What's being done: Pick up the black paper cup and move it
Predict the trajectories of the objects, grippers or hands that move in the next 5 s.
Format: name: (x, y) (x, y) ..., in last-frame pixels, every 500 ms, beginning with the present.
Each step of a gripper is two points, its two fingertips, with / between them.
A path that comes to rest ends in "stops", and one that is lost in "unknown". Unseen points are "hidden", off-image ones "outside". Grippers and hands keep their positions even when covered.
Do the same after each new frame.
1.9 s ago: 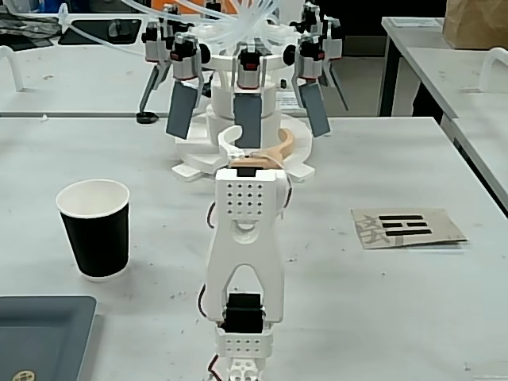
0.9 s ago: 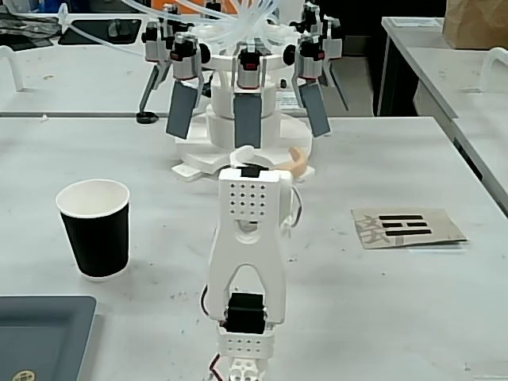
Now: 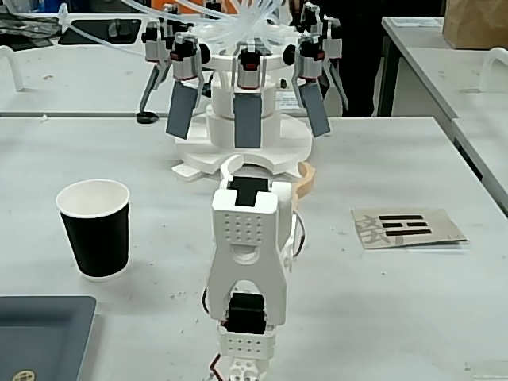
robot gripper: (240, 158)/(302, 165) (223, 162)/(301, 175) (191, 157)/(283, 169) (138, 166)/(241, 163) (79, 185)/(191, 160) (58, 196)/(167, 164) (46, 206)/(150, 169) (33, 215)/(133, 174) (30, 218)/(129, 178) (26, 221)/(125, 182) (28, 221)/(122, 186)

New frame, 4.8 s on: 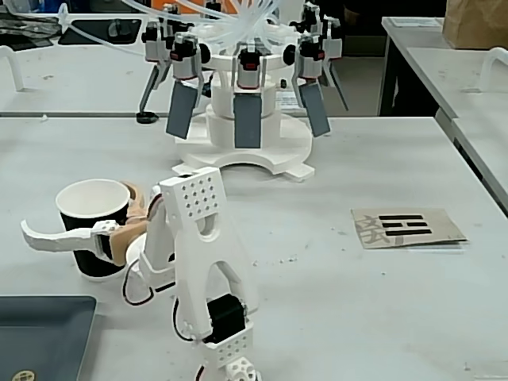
black paper cup: (95, 228) (96, 227) (99, 225) (104, 220) (108, 210) (126, 195) (156, 187) (190, 183) (224, 178) (249, 171) (250, 153)
robot gripper: (24, 223)/(123, 185) (38, 216)/(120, 188) (62, 208)/(120, 189) (77, 202)/(120, 188) (81, 191)/(125, 178) (99, 173)/(144, 164) (132, 163)/(175, 158) (169, 157)/(212, 155) (206, 151)/(249, 153) (233, 144)/(275, 148) (235, 127)/(275, 130)

